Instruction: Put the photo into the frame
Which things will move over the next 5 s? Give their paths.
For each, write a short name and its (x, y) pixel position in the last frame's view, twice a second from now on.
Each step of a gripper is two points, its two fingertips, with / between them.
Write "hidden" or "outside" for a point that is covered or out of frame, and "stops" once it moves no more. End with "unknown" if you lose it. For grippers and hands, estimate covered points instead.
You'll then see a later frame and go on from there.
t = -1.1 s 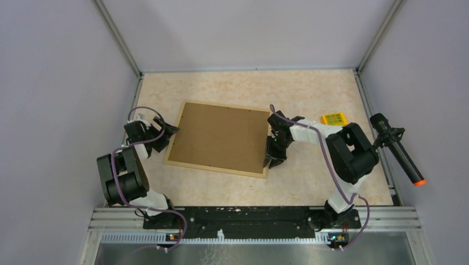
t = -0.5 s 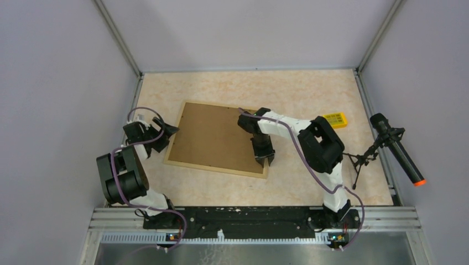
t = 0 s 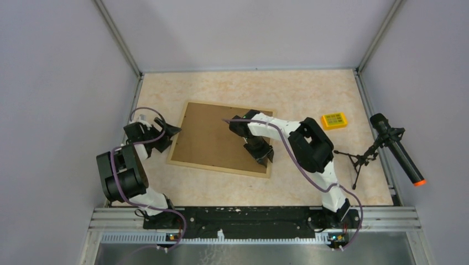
wooden picture frame with sunflower photo: (224, 138) (226, 138) (226, 138) (226, 138) (228, 138) (229, 138) (229, 137) (231, 136) (232, 134) (235, 131) (237, 129)
robot's left gripper: (174, 144)/(181, 131) (173, 146)/(182, 133) (171, 147)/(182, 133) (173, 143)/(182, 130) (174, 144)/(186, 133) (182, 135)/(197, 130) (182, 150)/(195, 140) (193, 169)/(202, 154) (201, 174)/(207, 157) (209, 165)/(211, 152) (213, 155)/(216, 145)
robot's right gripper: (268, 167)/(273, 163) (268, 162)/(279, 156) (275, 147)/(279, 148) (275, 147)/(281, 147) (272, 145)/(279, 146) (262, 146)/(274, 141) (239, 171)/(244, 160) (237, 173)/(239, 165) (239, 170)/(239, 169) (231, 157)/(231, 157) (228, 155)/(229, 155)

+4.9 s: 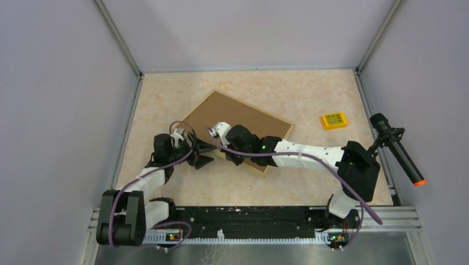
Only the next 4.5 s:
wooden picture frame with sunflower photo: (237, 129) (235, 127) (229, 126) (224, 126) (221, 122) (221, 114) (228, 101) (212, 107) (195, 113) (184, 117)
robot's left gripper: (213, 157)/(216, 146) (213, 145)/(214, 143) (198, 135)/(199, 132) (195, 133)/(196, 130) (192, 129)/(193, 126) (178, 116)/(188, 104) (163, 107)/(180, 100) (169, 116)/(185, 110) (183, 121)/(198, 119) (194, 113)/(209, 119)
robot's right gripper: (228, 155)/(229, 155) (226, 155)/(230, 150) (250, 177)/(257, 153) (243, 172)/(247, 151) (241, 161)/(244, 152) (244, 141)/(246, 139) (256, 123)/(258, 123) (246, 130)/(248, 131) (214, 127)/(217, 129) (233, 131)/(253, 134)

